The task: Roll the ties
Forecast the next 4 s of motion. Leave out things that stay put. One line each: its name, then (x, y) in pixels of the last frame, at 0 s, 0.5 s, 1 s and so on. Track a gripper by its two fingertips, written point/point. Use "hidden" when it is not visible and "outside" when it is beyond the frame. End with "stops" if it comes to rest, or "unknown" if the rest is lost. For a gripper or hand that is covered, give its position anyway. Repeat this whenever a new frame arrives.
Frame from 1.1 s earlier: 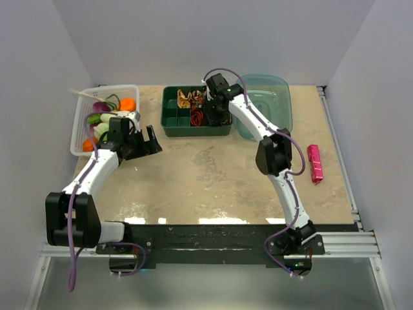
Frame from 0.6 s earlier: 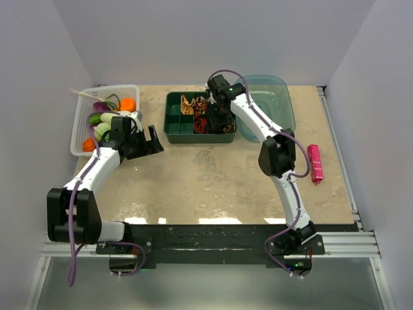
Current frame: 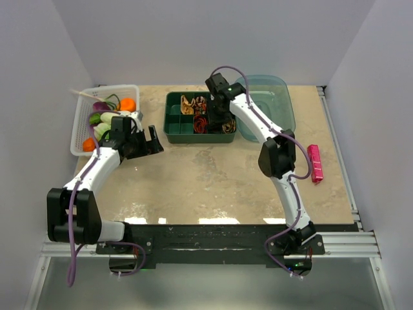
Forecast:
robot's left gripper: (144, 153)/(163, 149) (144, 153)/(163, 149) (144, 153)/(163, 149) (144, 153)/(163, 149) (144, 153)/(163, 149) (144, 154)/(163, 150) (147, 147)/(166, 143) (146, 127)/(164, 125) (145, 124)/(162, 120)
robot's right gripper: (212, 125)/(220, 124) (213, 130)/(221, 129) (208, 131)/(222, 128) (208, 130)/(222, 128) (211, 126)/(216, 125) (210, 126)/(216, 125) (204, 104)/(226, 101) (214, 99)/(237, 95) (234, 104)/(259, 99)

